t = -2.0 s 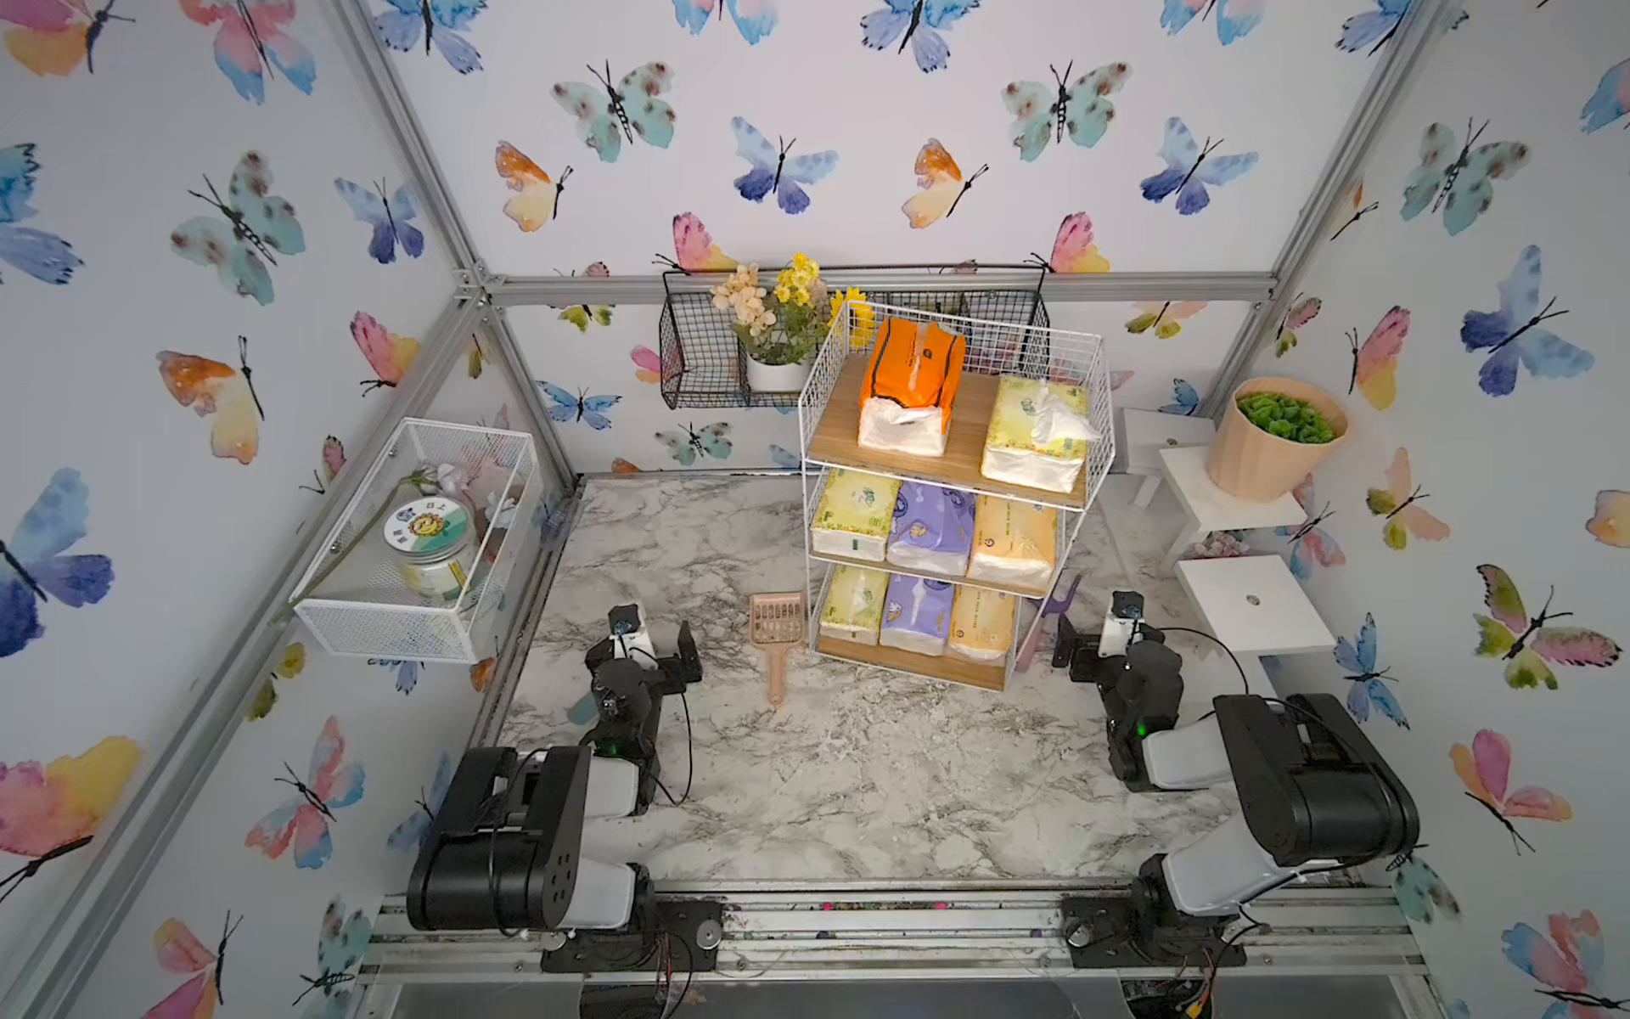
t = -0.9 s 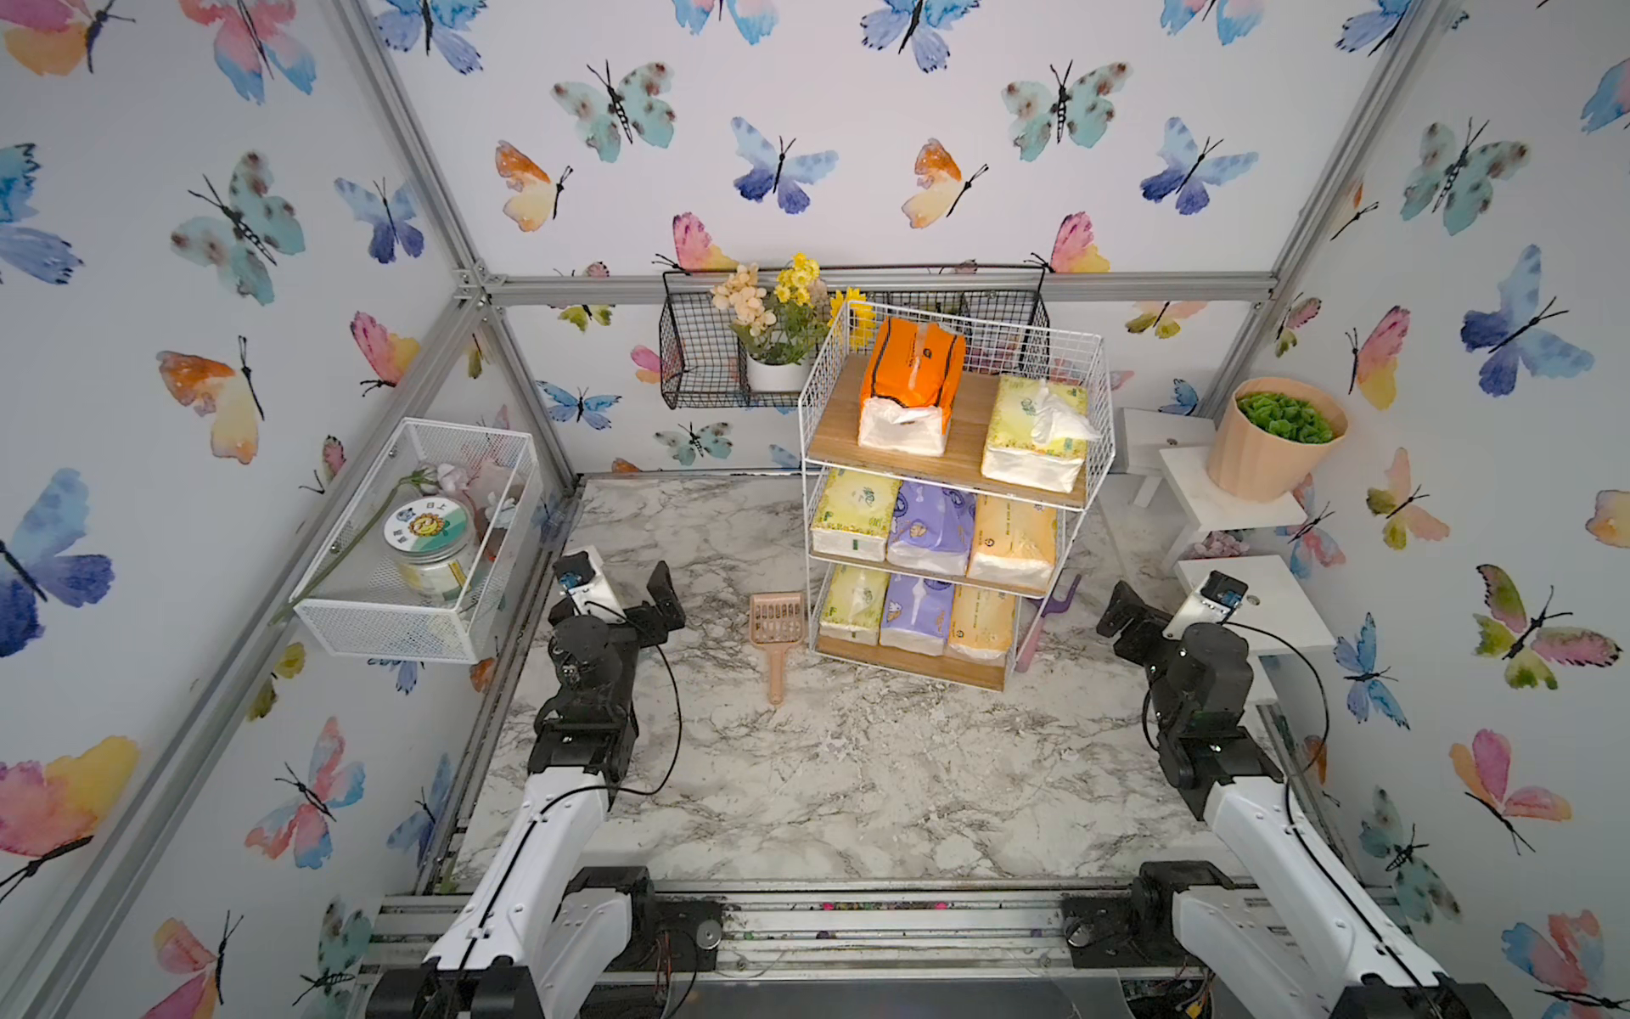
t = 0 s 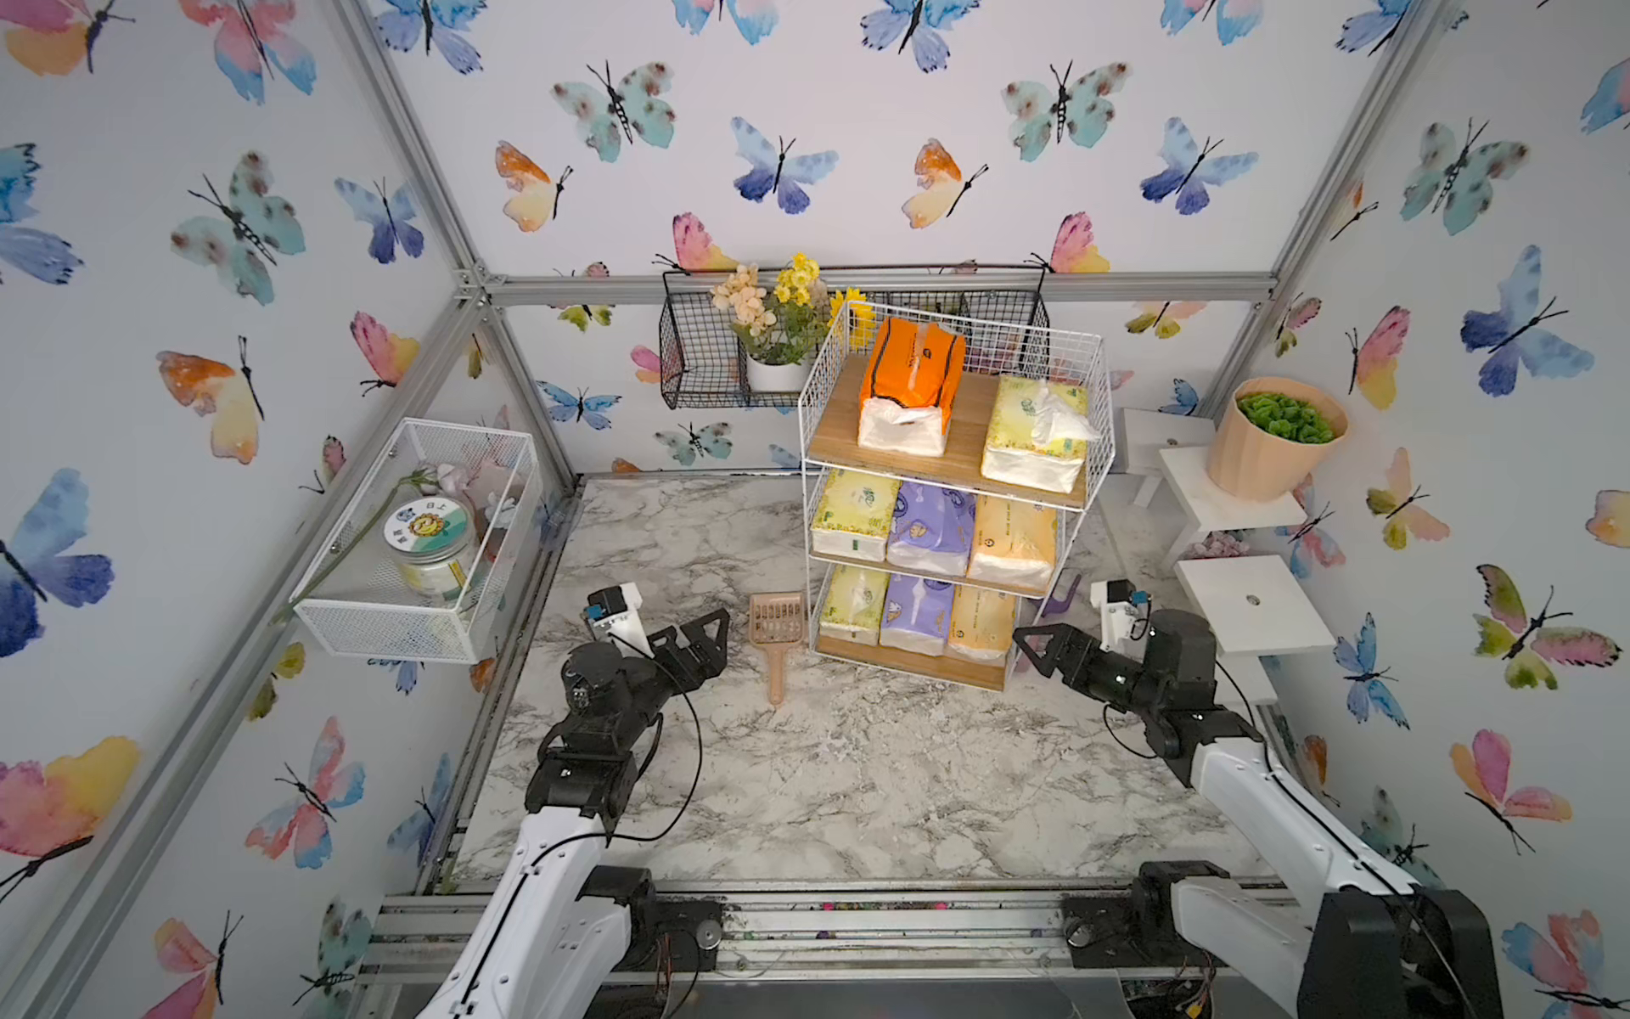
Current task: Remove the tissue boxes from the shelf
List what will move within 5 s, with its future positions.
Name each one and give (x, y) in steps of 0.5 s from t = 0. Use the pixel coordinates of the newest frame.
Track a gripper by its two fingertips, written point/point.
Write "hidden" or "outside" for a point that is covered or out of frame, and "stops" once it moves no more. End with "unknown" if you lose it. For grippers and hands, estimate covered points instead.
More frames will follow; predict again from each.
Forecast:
bright orange tissue pack: (912, 385) (919, 382) (922, 382) (922, 382) (922, 382) (922, 382) (922, 382) (919, 383) (917, 387) (955, 397) (937, 425)
robot's left gripper: (678, 630)/(727, 613) (680, 631)/(725, 609) (717, 640)/(759, 618) (749, 646)/(785, 616) (749, 637)/(784, 605) (748, 640)/(783, 608) (743, 640)/(779, 607) (743, 639)/(780, 605) (737, 605)/(767, 565) (819, 519)/(833, 469) (906, 517)/(910, 465)
robot's right gripper: (1018, 627)/(1046, 642) (1013, 592)/(1042, 601) (1027, 596)/(1062, 608) (1120, 538)/(1158, 553) (1152, 384)/(1178, 391) (1026, 309)/(1044, 315) (956, 343)/(984, 351) (947, 362)/(970, 369) (952, 365)/(952, 365) (984, 361)/(984, 361) (976, 397)/(976, 397)

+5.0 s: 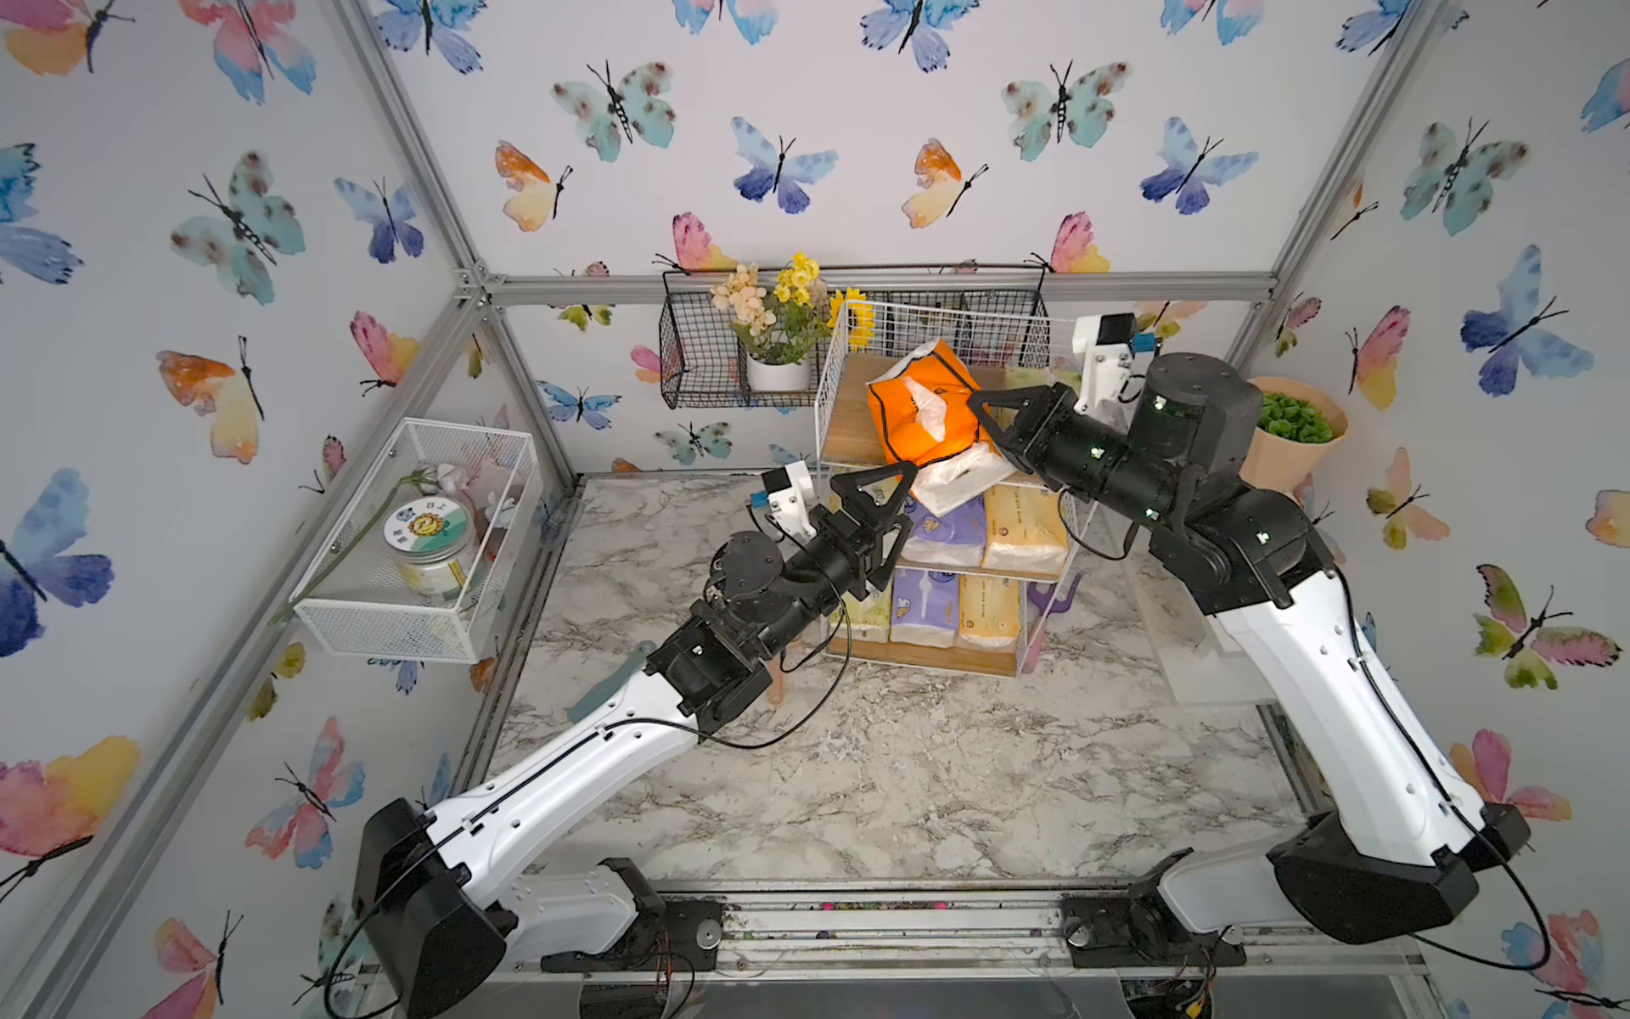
bright orange tissue pack: (937, 425) (940, 436) (937, 446) (925, 459) (861, 566) (839, 704) (821, 765) stops
robot's left gripper: (906, 516)/(910, 464) (935, 504)/(923, 451) (947, 494)/(935, 461) (926, 508)/(925, 489) (846, 608)/(856, 599) (813, 785)/(829, 776) (798, 808)/(819, 791) (764, 788)/(808, 752) (811, 617)/(859, 595) (965, 467)/(1023, 455) (975, 421)/(1027, 406)
robot's right gripper: (976, 397)/(976, 397) (979, 408)/(979, 408) (986, 423)/(986, 423) (999, 415)/(1013, 442) (1060, 450)/(1078, 459) (986, 505)/(1007, 510) (978, 524)/(995, 535) (1011, 496)/(1032, 509) (1107, 463)/(1134, 482) (1123, 485)/(1154, 505) (1131, 499)/(1161, 519)

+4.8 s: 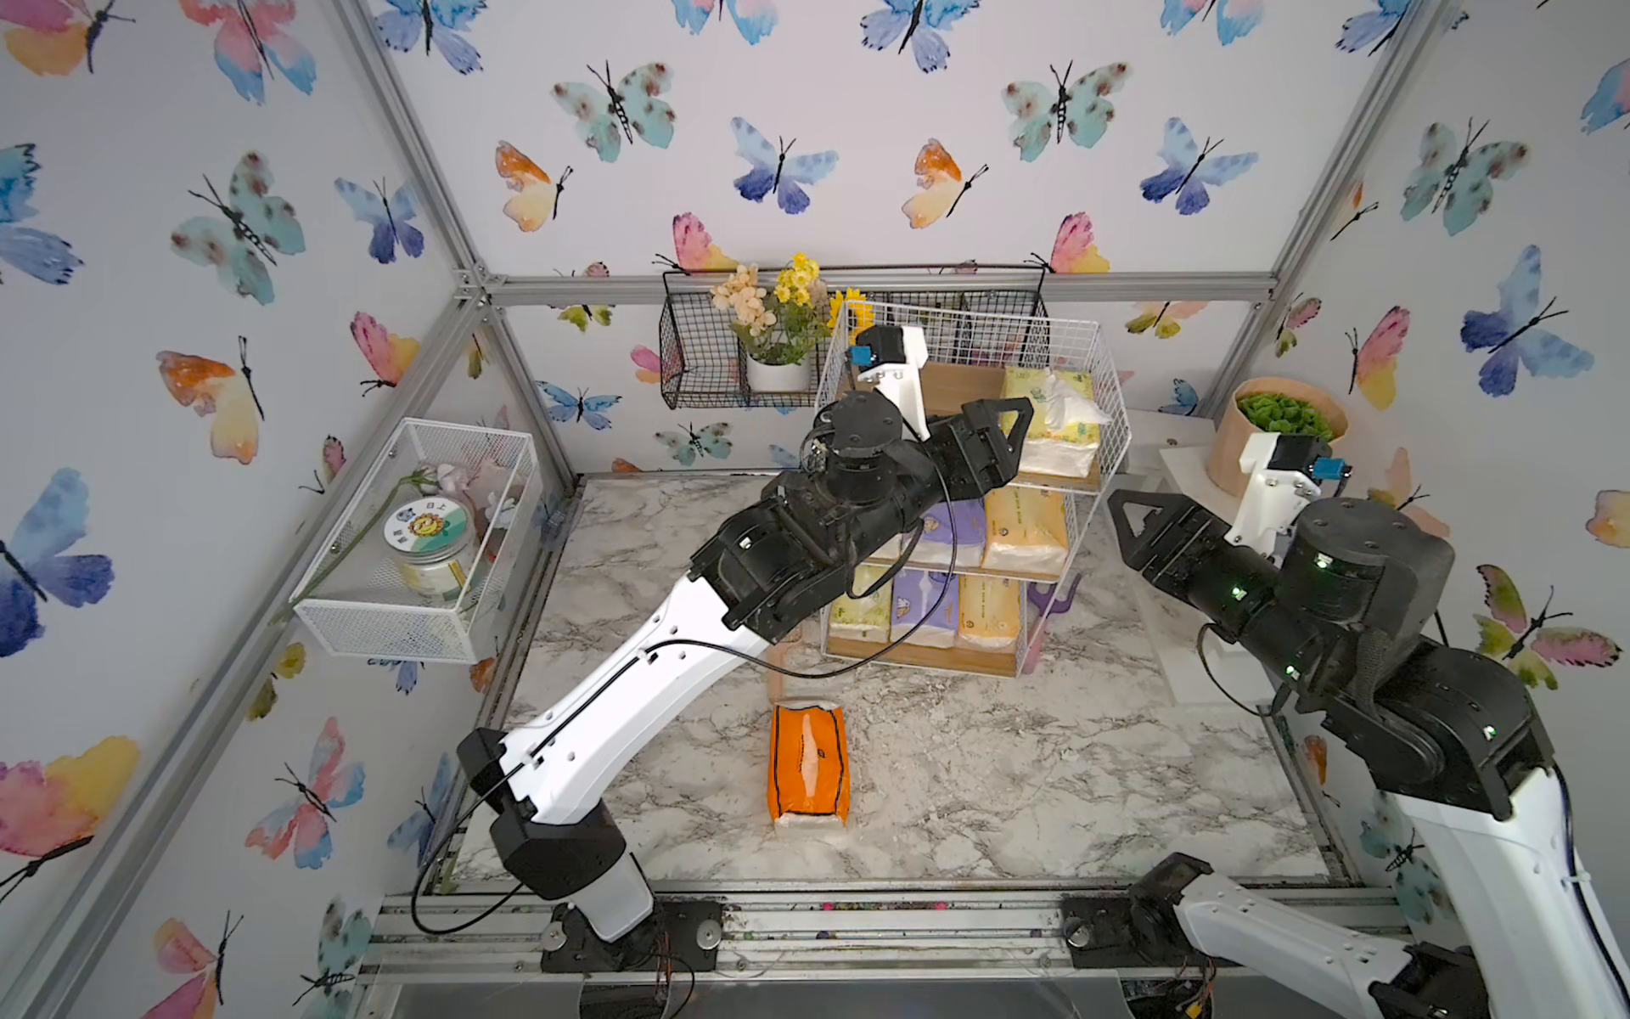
yellow tissue pack with tissue sticking out: (1049, 420) (1052, 420) (1056, 422) (1041, 431) (1019, 444) (1001, 453) (989, 464) (981, 499) (973, 521) (948, 588) (909, 710)
robot's left gripper: (968, 420)/(1025, 404) (984, 436)/(1027, 423) (1009, 417)/(1011, 417) (996, 430)/(998, 430) (961, 452)/(963, 452) (952, 469)/(954, 468) (922, 493)/(963, 467) (894, 541)/(923, 495) (934, 533)/(941, 507) (926, 557)/(932, 548) (873, 729)/(887, 726)
robot's right gripper: (1121, 497)/(1152, 517) (1141, 506)/(1170, 526) (1123, 510)/(1151, 531) (1102, 502)/(1126, 530) (1044, 477)/(1060, 524) (1024, 456)/(1028, 490) (1027, 480)/(1028, 493) (1027, 527)/(1029, 536) (1018, 549)/(1019, 556) (1034, 549)/(1052, 573) (1044, 577)/(1077, 591)

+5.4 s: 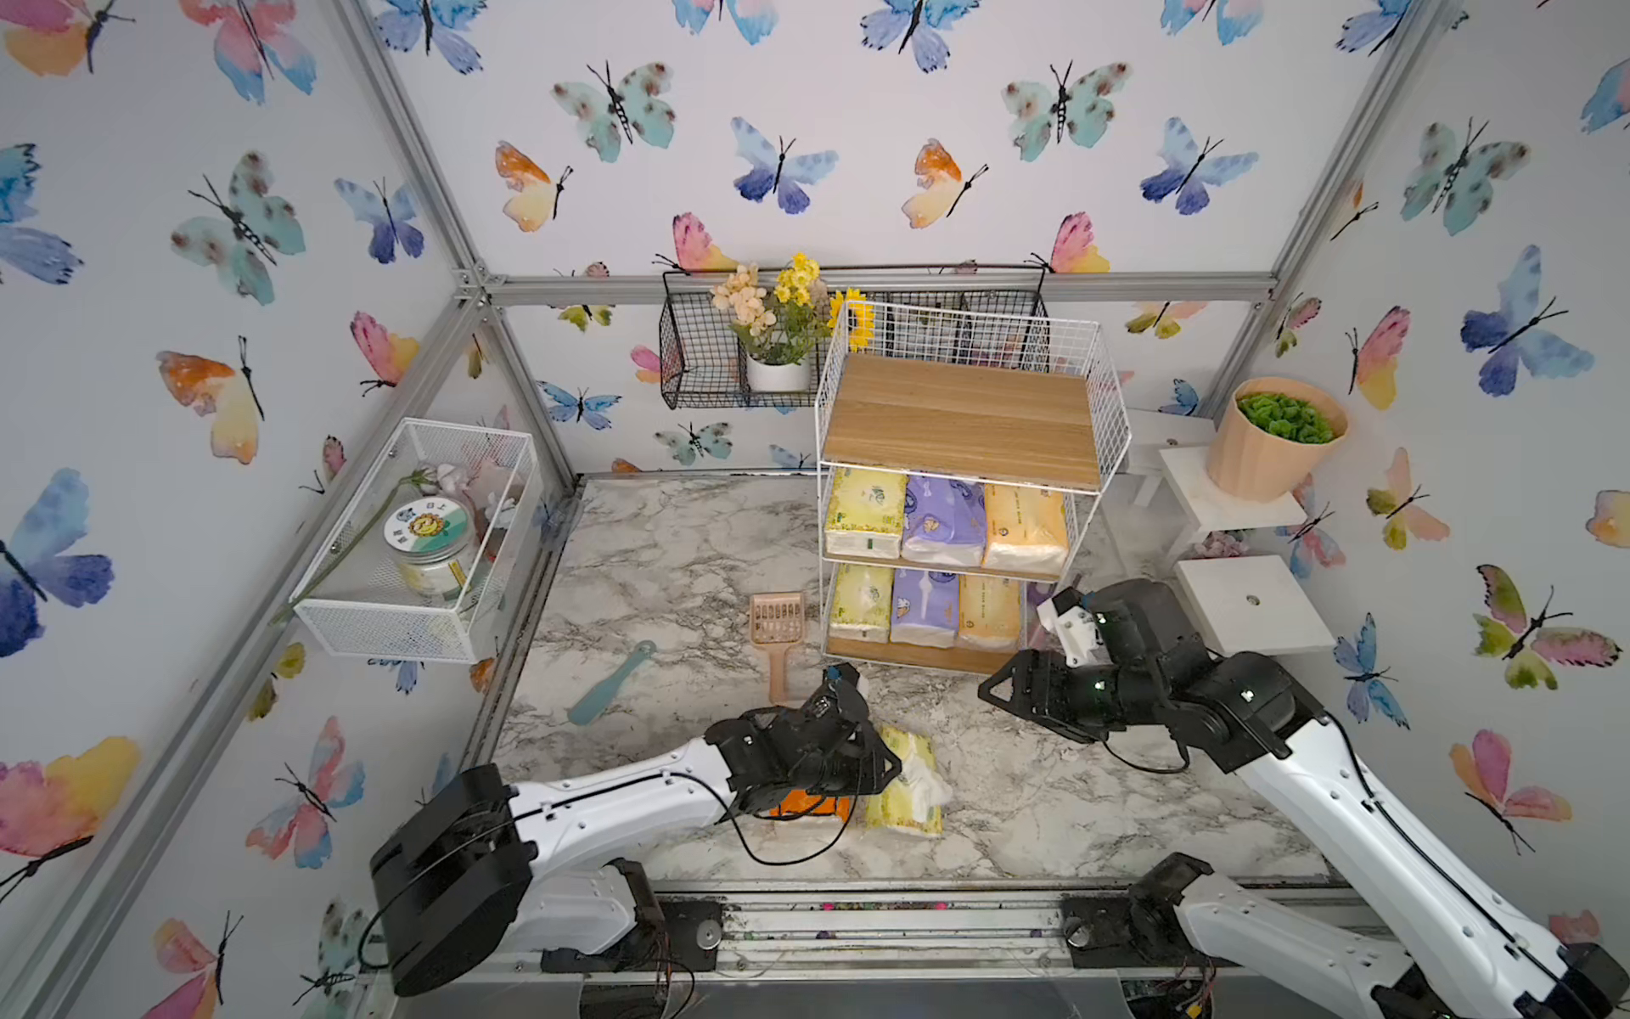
bright orange tissue pack: (810, 762) (807, 762) (807, 762) (791, 763) (752, 764) (733, 764) stops
yellow tissue pack with tissue sticking out: (902, 780) (902, 774) (894, 774) (873, 774) (821, 774) (803, 774) stops
robot's left gripper: (884, 770)/(899, 768) (868, 758)/(927, 758) (837, 697)/(887, 683) (771, 717)/(810, 686) (746, 721)/(785, 688) (746, 707)/(774, 673) (803, 652)/(825, 617) (789, 624)/(804, 585) (779, 634)/(794, 595) (772, 628)/(789, 591) (789, 623)/(807, 587)
robot's right gripper: (979, 688)/(1014, 705) (970, 729)/(1002, 749) (929, 759)/(960, 775) (880, 760)/(907, 768) (812, 767)/(838, 770) (819, 740)/(859, 753) (938, 692)/(964, 717) (940, 570)/(955, 605) (941, 538)/(944, 571) (940, 534)/(941, 563) (948, 531)/(949, 550)

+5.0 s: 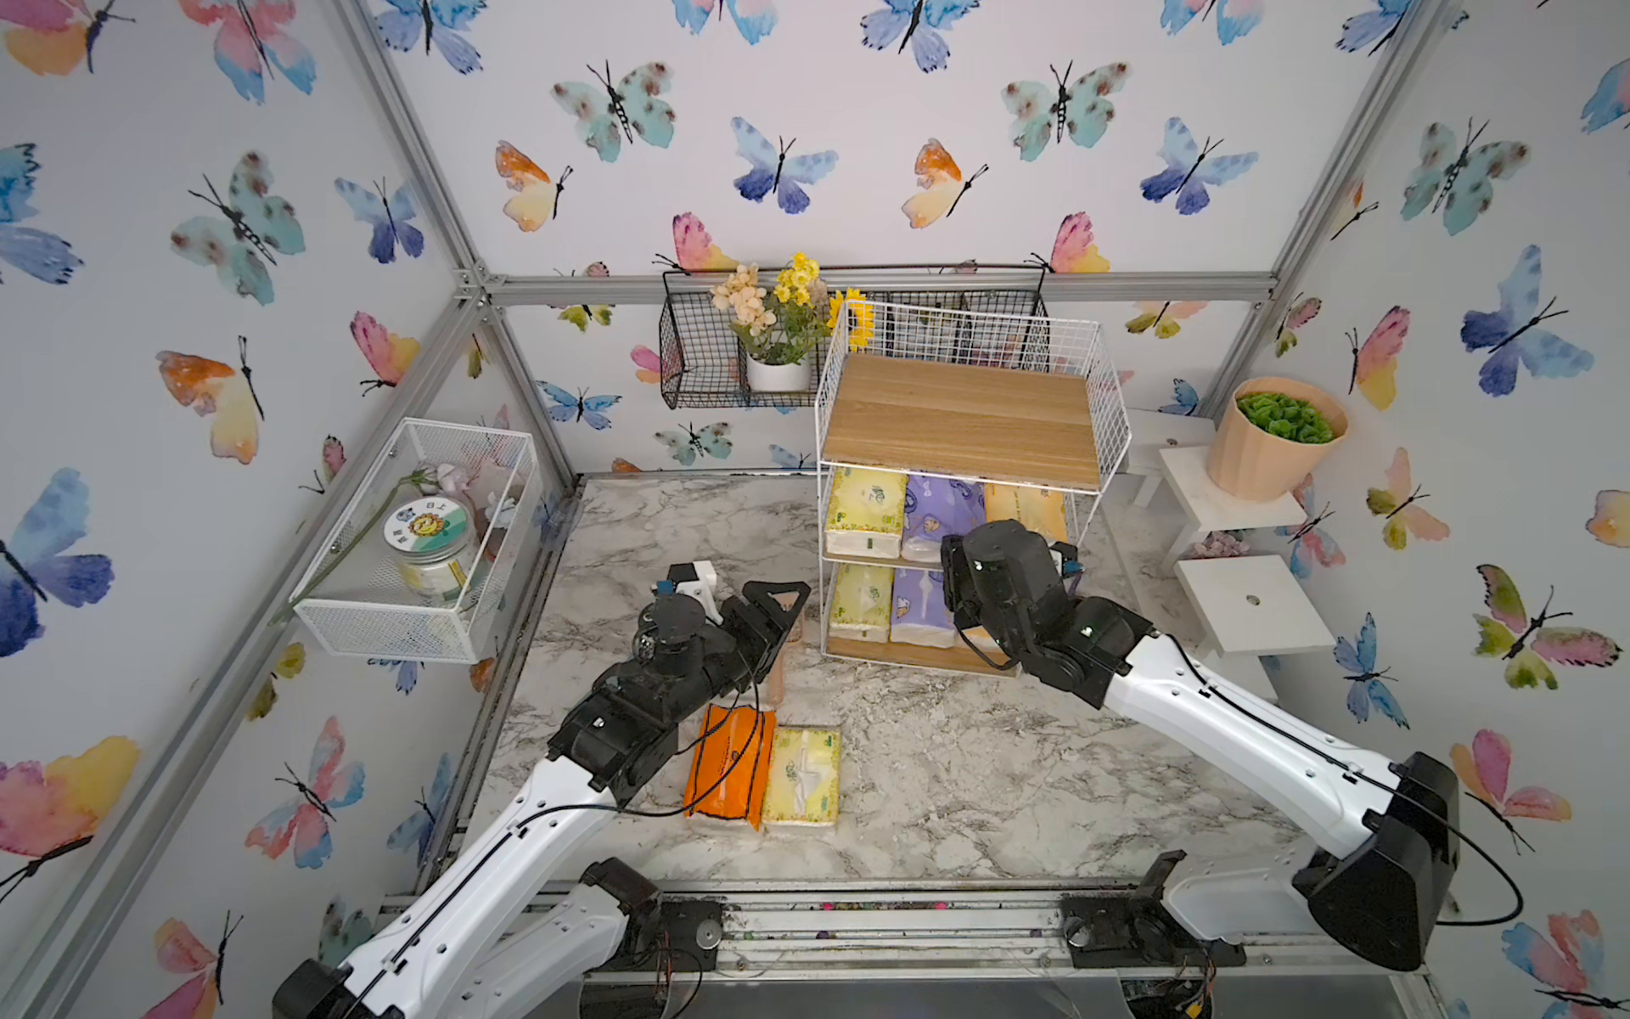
purple tissue pack: (945, 517) (947, 523) (950, 535) (948, 545) (948, 553) (949, 567) (939, 600) (935, 631) (935, 667) (935, 702) (910, 752)
robot's left gripper: (789, 623)/(807, 587) (804, 619)/(825, 575) (855, 611)/(878, 561) (903, 600)/(924, 566) (919, 580)/(928, 567) (924, 582)/(929, 576) (906, 620)/(910, 615) (901, 654)/(904, 650) (897, 660)/(899, 656) (852, 664)/(873, 634) (772, 692)/(805, 647)
robot's right gripper: (948, 531)/(949, 550) (949, 539)/(949, 539) (961, 566)/(961, 566) (957, 583)/(957, 583) (960, 595)/(961, 601) (988, 590)/(1011, 625) (977, 619)/(1022, 643) (952, 623)/(976, 641) (944, 623)/(950, 629) (946, 652)/(948, 654) (920, 762)/(925, 764)

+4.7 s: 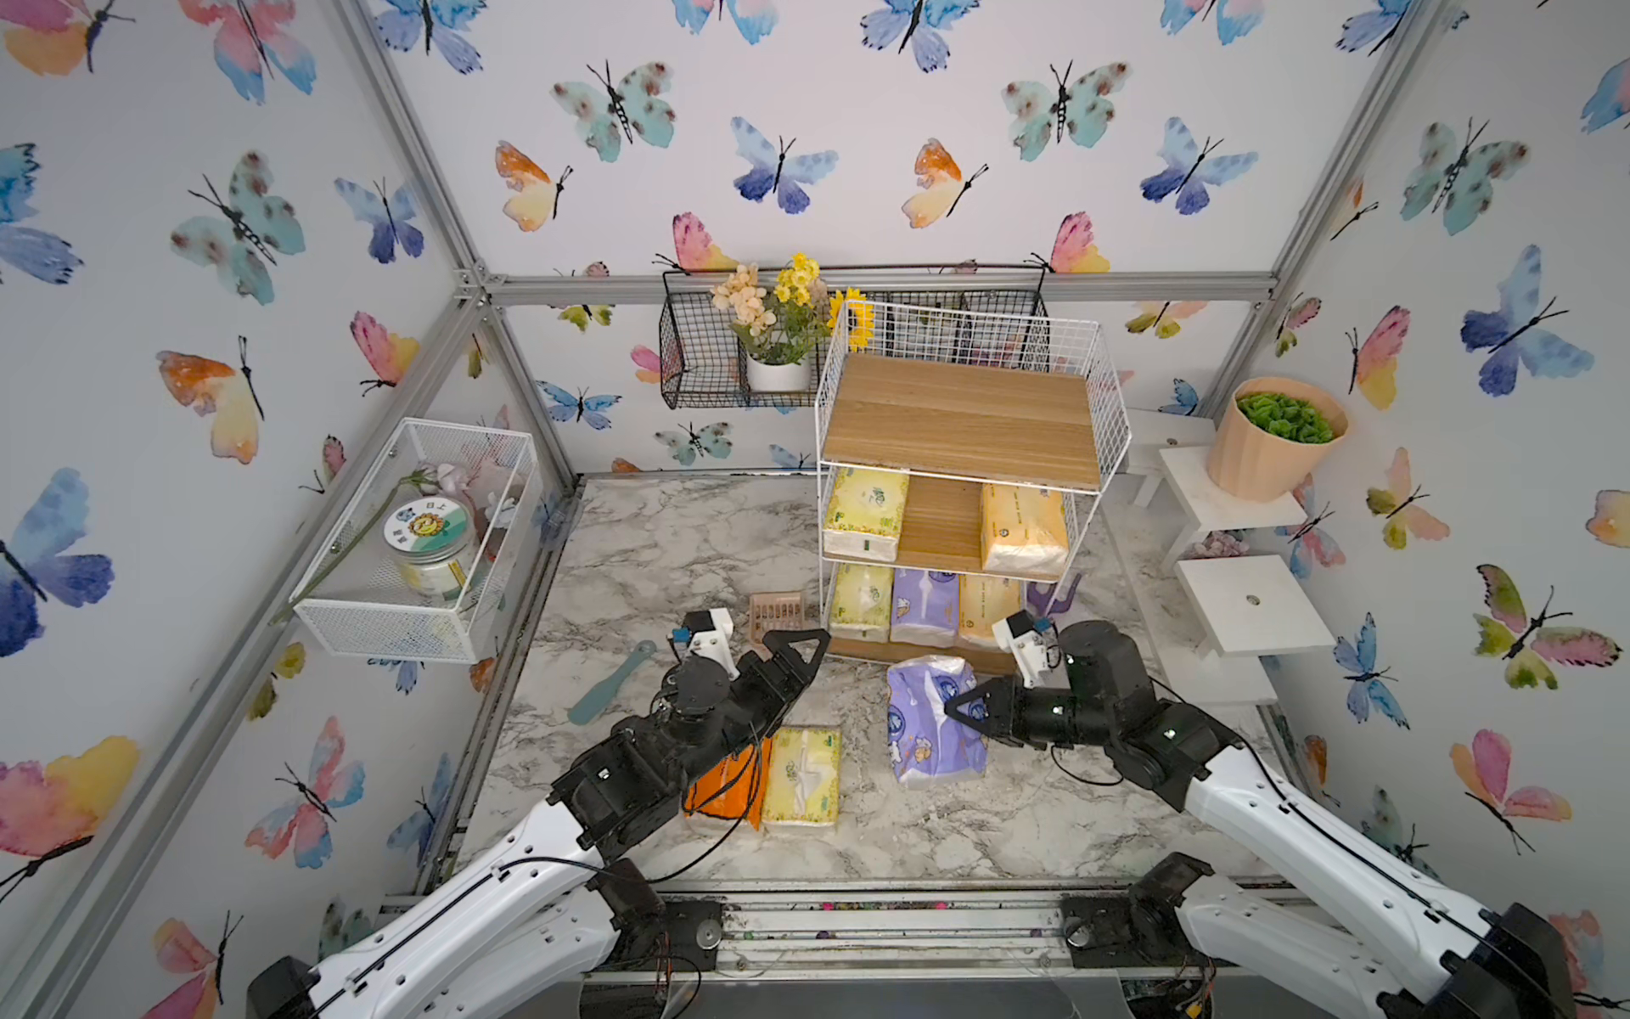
bright orange tissue pack: (731, 764) (731, 764) (698, 772) stops
yellow tissue pack with tissue sticking out: (805, 774) (805, 774) (772, 777) stops
purple tissue pack: (935, 718) (889, 782) (843, 772) stops
robot's left gripper: (801, 677)/(828, 637) (759, 685)/(792, 638) (757, 683)/(790, 637) (752, 688)/(782, 642) (760, 669)/(787, 624) (752, 648)/(778, 603) (759, 642)/(785, 600) (759, 643)/(785, 602) (760, 643)/(787, 602) (776, 625)/(797, 575) (810, 600)/(831, 551)
robot's right gripper: (944, 705)/(948, 707) (892, 763)/(897, 765) (845, 755)/(851, 756) (853, 724)/(891, 736) (865, 612)/(893, 630) (875, 526)/(897, 555) (893, 515)/(916, 540) (882, 509)/(903, 531) (887, 518)/(893, 523) (891, 528)/(893, 529) (900, 548)/(901, 548)

